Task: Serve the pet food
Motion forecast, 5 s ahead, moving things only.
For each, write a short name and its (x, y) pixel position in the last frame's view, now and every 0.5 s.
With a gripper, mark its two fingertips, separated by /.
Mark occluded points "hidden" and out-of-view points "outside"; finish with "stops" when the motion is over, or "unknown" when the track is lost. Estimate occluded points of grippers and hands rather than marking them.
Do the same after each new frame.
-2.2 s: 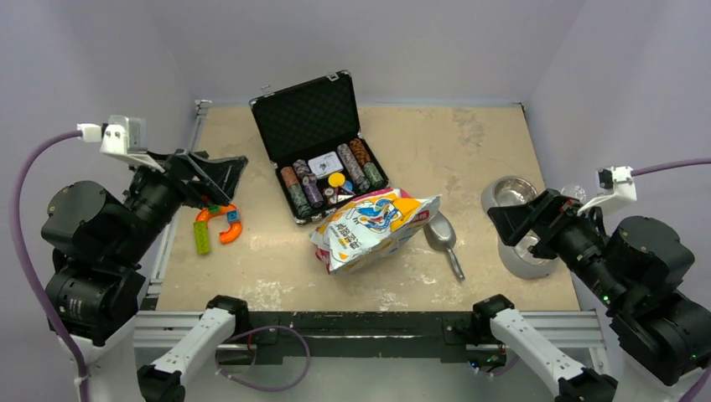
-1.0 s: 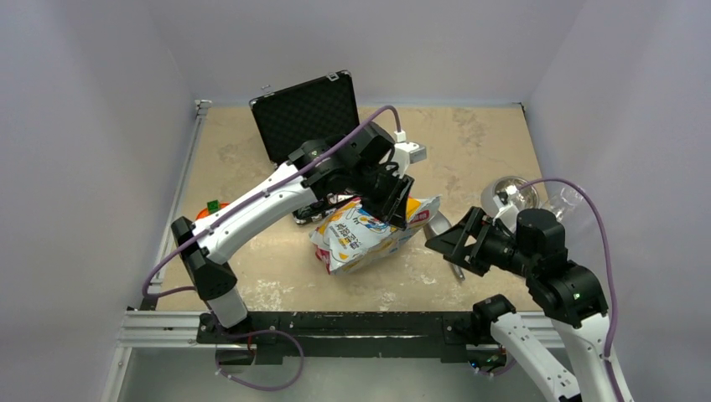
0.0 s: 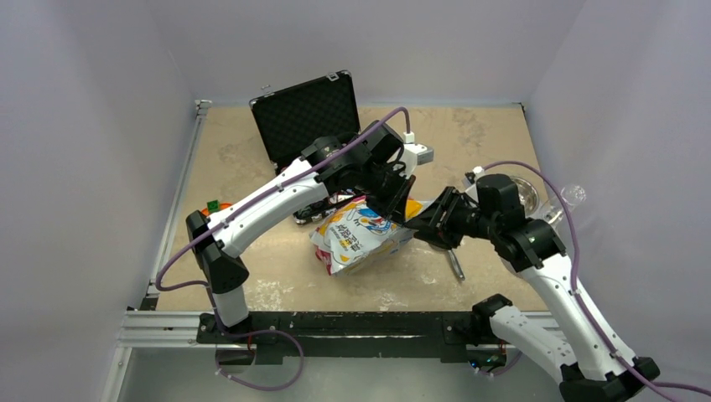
colorful pet food bag: (369, 232) (368, 232) (368, 232) (368, 232) (367, 232) (367, 232) (367, 232) (367, 231) (367, 229) (368, 230) (348, 231)
robot's left gripper: (405, 224)/(405, 224) (403, 227)/(403, 227) (402, 228)/(406, 230) (403, 228)/(403, 228) (404, 224)/(404, 224) (398, 225)/(401, 226) (394, 225)/(405, 232) (394, 214)/(394, 214) (384, 194)/(384, 194) (372, 209)/(377, 212) (344, 189)/(344, 189)
robot's right gripper: (406, 224)/(414, 233) (407, 230)/(408, 230) (409, 231)/(410, 231) (407, 229)/(407, 229) (403, 225)/(404, 226) (405, 227)/(405, 227) (407, 230)/(408, 230) (404, 224)/(404, 224) (404, 216)/(404, 216) (412, 228)/(412, 228) (400, 234)/(400, 234)

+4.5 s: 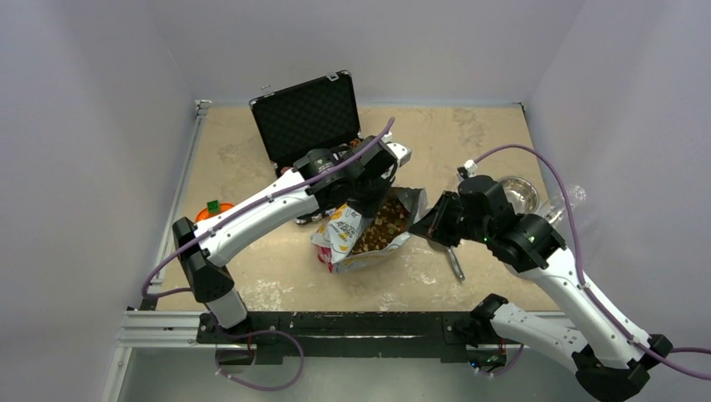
colorful pet food bag: (368, 230) (347, 231) (272, 238) (296, 241) (316, 244) (305, 245) (282, 244) (270, 243) (283, 250) (288, 252) (297, 263)
robot's left gripper: (373, 208)/(375, 210) (338, 191)/(338, 191) (255, 191)/(255, 191) (317, 220)/(317, 220) (330, 220)/(330, 220) (297, 219)/(300, 219) (271, 219)/(271, 219) (222, 196)/(222, 196) (302, 215)/(302, 215) (294, 217)/(294, 217) (347, 256)/(347, 256)
robot's right gripper: (412, 229)/(413, 229) (396, 235)/(396, 235) (320, 217)/(320, 217) (371, 225)/(371, 225) (368, 233)/(388, 233) (347, 226)/(347, 226) (328, 231)/(328, 231) (283, 206)/(283, 206) (341, 252)/(341, 252) (335, 245)/(335, 245) (366, 270)/(366, 270)

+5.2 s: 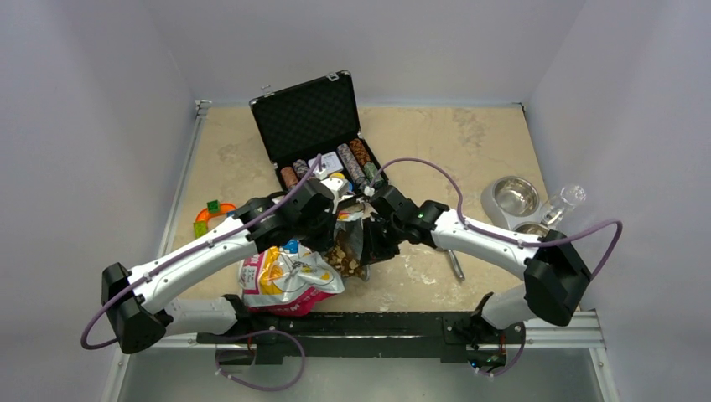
metal scoop: (444, 241) (443, 240) (435, 238) (421, 235) (408, 233) (408, 233) (408, 233) (408, 234) (406, 235) (396, 232) (386, 230)
robot's right gripper: (361, 263)/(364, 263) (379, 250)/(401, 249) (441, 251)/(456, 258) (434, 253)/(442, 253) (410, 247)/(416, 246) (404, 248)/(409, 247) (407, 250)/(411, 249) (406, 251)/(412, 250) (404, 253)/(412, 252) (412, 264)/(416, 264) (390, 261)/(390, 261)

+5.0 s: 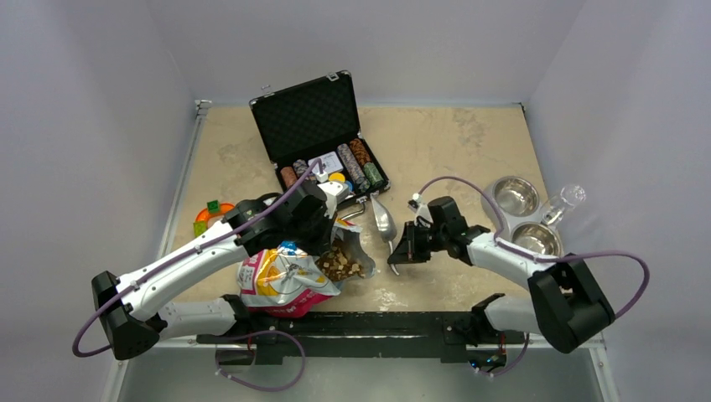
metal scoop: (386, 230) (398, 235) (403, 234) (402, 235) (410, 219) (409, 219) (409, 219) (409, 219) stops
robot's right gripper: (389, 262)/(389, 262) (391, 267)/(395, 269) (393, 260)/(403, 264) (403, 250)/(415, 257) (416, 214)/(430, 220) (407, 233)/(423, 245) (404, 240)/(412, 249) (395, 233)/(399, 243) (397, 225)/(398, 235) (406, 225)/(407, 234) (414, 234)/(416, 246)

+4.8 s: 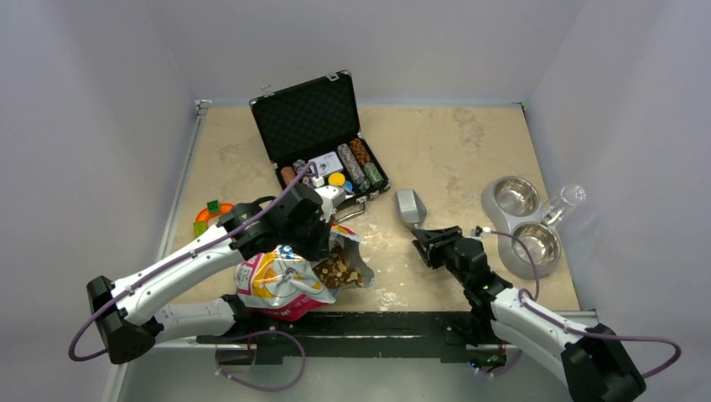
metal scoop: (414, 220) (414, 221) (414, 220) (414, 219) (412, 225) (409, 234) (406, 252) (391, 255) (371, 255) (365, 257) (341, 256)
robot's left gripper: (329, 256)/(329, 256) (329, 256)/(329, 256) (329, 256)/(329, 256) (329, 256)/(329, 256) (329, 256)/(329, 256) (329, 255)/(329, 255) (330, 254)/(330, 254) (333, 252)/(333, 252) (340, 250)/(340, 250) (341, 249)/(341, 249) (333, 241)/(333, 241)
robot's right gripper: (412, 231)/(414, 241) (414, 237)/(417, 249) (416, 233)/(419, 247) (417, 230)/(420, 240) (411, 232)/(413, 238) (414, 234)/(418, 237) (422, 270)/(428, 268) (390, 264)/(396, 261) (395, 271)/(401, 268) (391, 272)/(396, 269) (348, 267)/(352, 266)

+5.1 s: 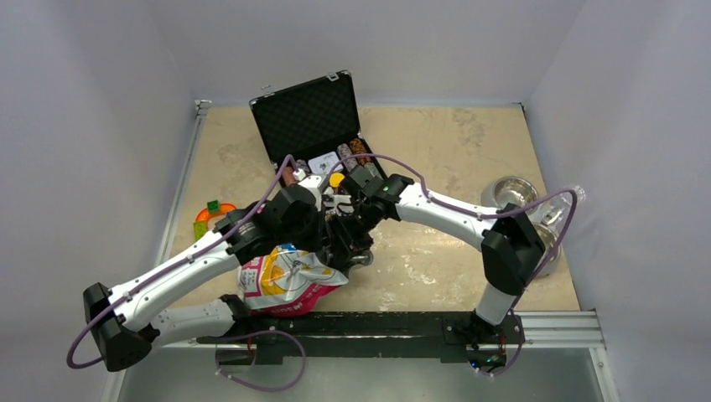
colorful pet food bag: (300, 271) (292, 270) (287, 268) (286, 267) stops
metal scoop: (331, 254) (325, 264) (326, 264) (332, 263) (349, 260) (368, 255) (386, 237) (416, 194) (462, 193) (490, 210) (496, 214)
robot's left gripper: (332, 243)/(332, 243) (316, 252)/(316, 252) (309, 248)/(309, 248) (304, 241)/(304, 241) (304, 233)/(304, 233) (300, 226)/(300, 226) (295, 223)/(295, 223) (294, 223)/(294, 223) (293, 225)/(293, 225) stops
robot's right gripper: (334, 271)/(338, 270) (334, 275)/(336, 276) (340, 280)/(342, 281) (360, 282)/(362, 284) (372, 283)/(373, 284) (387, 282)/(388, 284) (397, 265)/(397, 268) (407, 210)/(407, 214) (447, 201)/(445, 205) (471, 211)/(468, 214) (478, 207)/(475, 211)

